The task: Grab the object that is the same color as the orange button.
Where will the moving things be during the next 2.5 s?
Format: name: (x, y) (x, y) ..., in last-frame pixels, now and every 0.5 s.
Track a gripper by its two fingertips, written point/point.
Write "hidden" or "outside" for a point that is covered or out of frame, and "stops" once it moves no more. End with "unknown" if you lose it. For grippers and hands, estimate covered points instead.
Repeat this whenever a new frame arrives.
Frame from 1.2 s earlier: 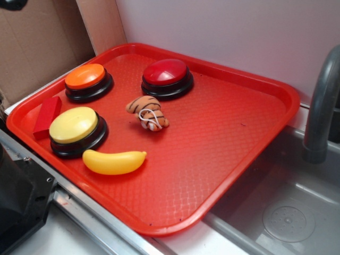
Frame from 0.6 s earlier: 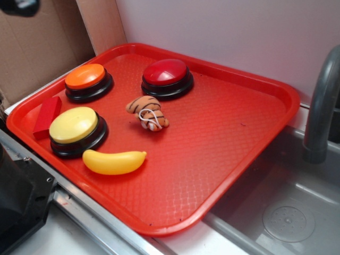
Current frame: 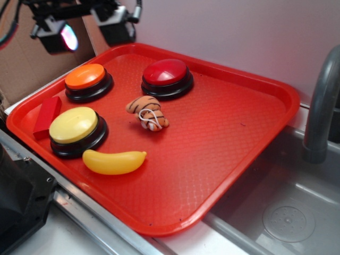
orange striped plush tiger: (148, 113) (148, 112) (149, 110) (151, 108) (116, 63) (82, 18)
robot's right gripper: (82, 59)/(127, 51) (126, 97)/(168, 84) (135, 122)/(173, 113) (144, 120)/(172, 114) (124, 76)/(152, 77) (78, 19)/(103, 19)

